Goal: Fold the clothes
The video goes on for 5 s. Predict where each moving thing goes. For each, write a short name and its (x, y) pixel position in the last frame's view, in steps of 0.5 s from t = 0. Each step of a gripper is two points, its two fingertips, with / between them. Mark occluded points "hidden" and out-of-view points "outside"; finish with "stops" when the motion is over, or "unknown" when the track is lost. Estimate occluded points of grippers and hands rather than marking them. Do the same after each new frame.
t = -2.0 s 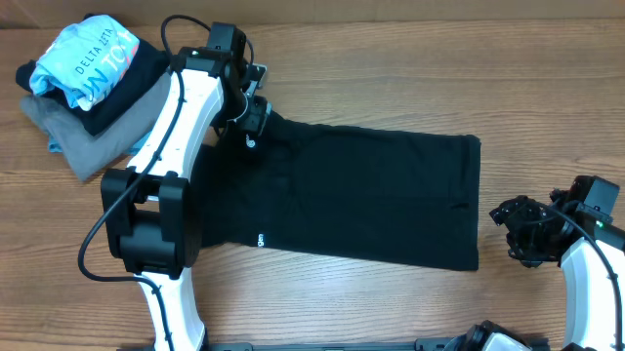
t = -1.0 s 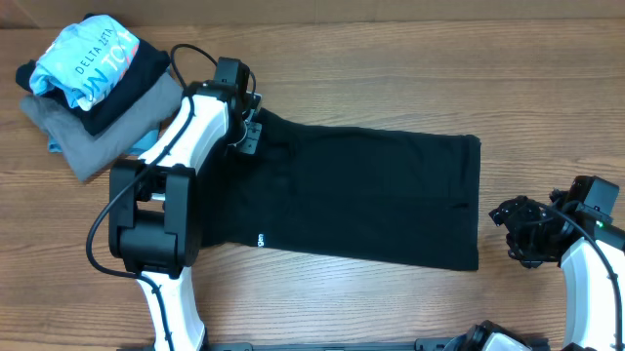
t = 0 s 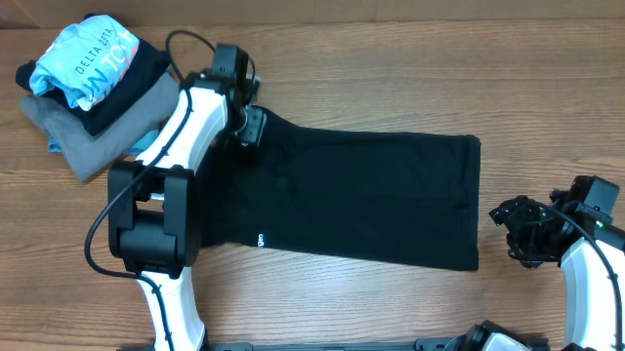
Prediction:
robot's left gripper: (228, 130)/(255, 136) (228, 153)/(229, 154) (226, 133)/(249, 138) (225, 118)/(248, 123) (233, 151)/(240, 153) (230, 131)/(231, 131) (227, 125)/(227, 125) stops
robot's right gripper: (491, 214)/(508, 240) (489, 217)/(507, 242) (490, 215)/(509, 240) (490, 215)/(508, 241) (489, 216)/(508, 242) (493, 205)/(511, 229) (473, 161)/(489, 178) (481, 127)/(494, 140) (468, 136)/(470, 139) (487, 128)/(487, 128) (481, 121)/(493, 130)

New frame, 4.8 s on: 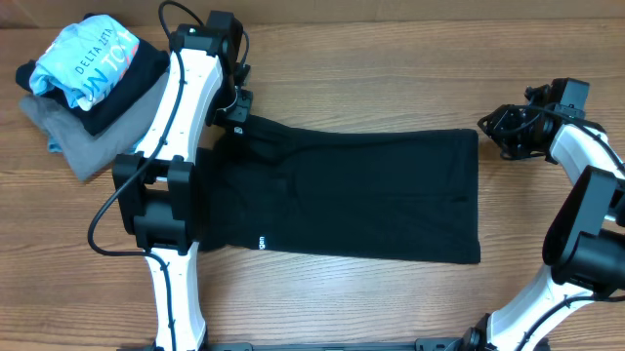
black T-shirt: (330, 192) (330, 192) (330, 192) (329, 195) (326, 200) (322, 205) (321, 206) (321, 207) (322, 208) (327, 209) (330, 210)
robot's left gripper: (227, 126)/(227, 126) (227, 126)/(227, 126) (226, 129)/(226, 129) (219, 133)/(219, 133) (214, 146)/(214, 146) (211, 187)/(212, 187) (200, 189)/(204, 190) (186, 189)/(214, 191) (223, 183)/(244, 185) (254, 202)/(267, 206) (269, 221)/(270, 221)
robot's right gripper: (480, 124)/(492, 135) (466, 127)/(477, 136) (474, 131)/(474, 131) (488, 132)/(488, 132) (493, 155)/(493, 155) (495, 200)/(495, 201) (490, 222)/(490, 223) (479, 214)/(502, 231) (474, 206)/(497, 224) stops

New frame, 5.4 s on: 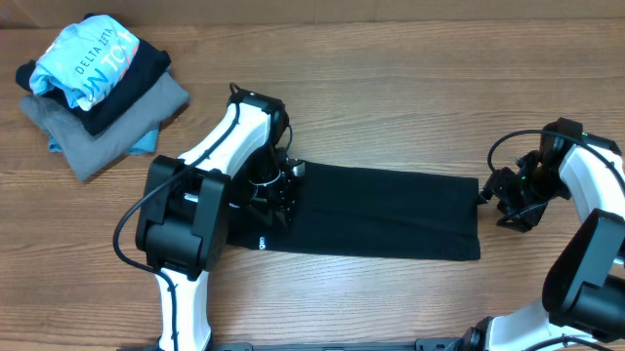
robot's left gripper: (270, 222)/(288, 225) (232, 187)/(256, 190) (211, 189)/(238, 195) (215, 209)/(232, 212) (224, 220)/(224, 220) (226, 210)/(227, 211) (246, 219)/(247, 220) (236, 225)/(239, 225) (227, 234)/(237, 236) (226, 198)/(251, 204) (191, 170)/(222, 167)

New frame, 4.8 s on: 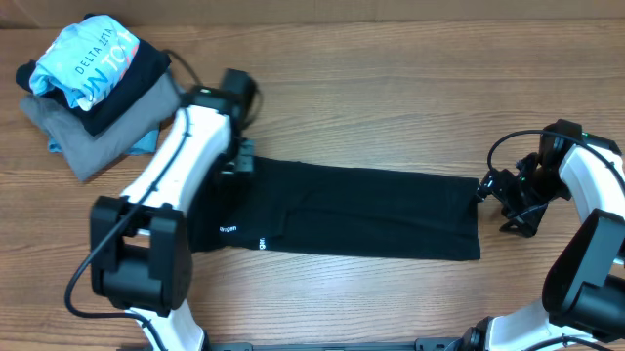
black T-shirt: (323, 209) (319, 207) (318, 207) (321, 202) (320, 196) (317, 196) (316, 197) (314, 198) (311, 199) stops
robot's left gripper: (204, 173)/(233, 173) (215, 174)/(241, 171) (225, 177)/(232, 176) (220, 175)/(227, 174) (199, 174)/(226, 172) (205, 184)/(234, 181) (218, 203)/(228, 202) (215, 205)/(215, 205) (197, 209)/(219, 204) (198, 213)/(220, 208) (197, 216)/(221, 210)
robot's right gripper: (470, 204)/(500, 229) (476, 183)/(503, 204) (467, 195)/(482, 207) (477, 194)/(477, 194) (482, 172)/(494, 181) (471, 187)/(481, 195) (471, 204)/(476, 208) (479, 209)/(479, 209) (470, 204)/(479, 212) (461, 204)/(465, 207) (458, 202)/(458, 202)

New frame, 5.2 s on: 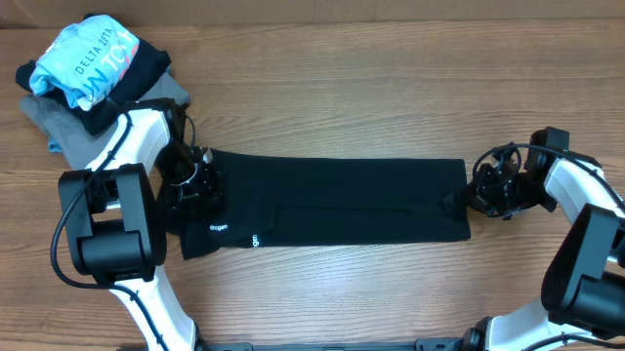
black T-shirt: (308, 201) (306, 201) (300, 201) (297, 201) (297, 201) (296, 202) (317, 198) (319, 195) (302, 197) (297, 198) (297, 197)
robot's left gripper: (196, 216)/(222, 209) (208, 213)/(209, 213) (191, 210)/(192, 210) (181, 211)/(204, 202) (171, 177)/(195, 168) (179, 174)/(200, 165) (183, 175)/(202, 167) (183, 174)/(202, 167) (183, 174)/(202, 167) (183, 174)/(202, 167) (177, 175)/(202, 166)
robot's right gripper: (456, 198)/(456, 198) (454, 197)/(454, 197) (461, 203)/(461, 203) (452, 193)/(470, 208) (447, 193)/(463, 204) (434, 204)/(436, 205) (468, 184)/(468, 185) (434, 162)/(435, 162) (347, 180)/(348, 180) (319, 177)/(332, 179) (358, 186)/(369, 188)

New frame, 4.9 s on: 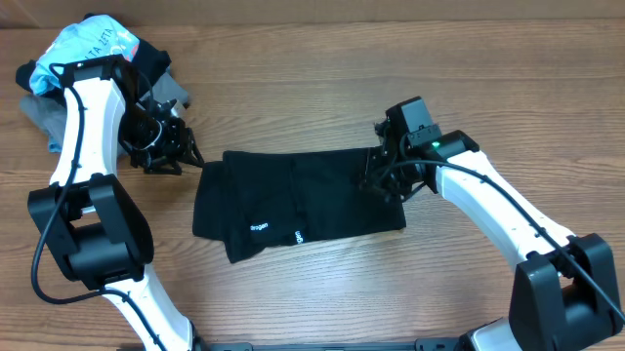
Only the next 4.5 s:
robot's left gripper: (181, 174)/(202, 166) (179, 196)/(216, 183) (196, 205)/(227, 199) (226, 211)/(227, 211) (189, 212)/(189, 211) (217, 167)/(217, 167) (314, 180)/(315, 180) (333, 193)/(359, 202) (279, 157)/(307, 166) (298, 180)/(309, 185)
robot's right gripper: (355, 182)/(363, 185) (379, 182)/(389, 187) (397, 178)/(407, 182) (397, 180)/(407, 184) (405, 182)/(414, 187) (414, 181)/(424, 186) (414, 180)/(425, 186) (410, 178)/(429, 188) (368, 187)/(388, 190) (334, 215)/(355, 213)

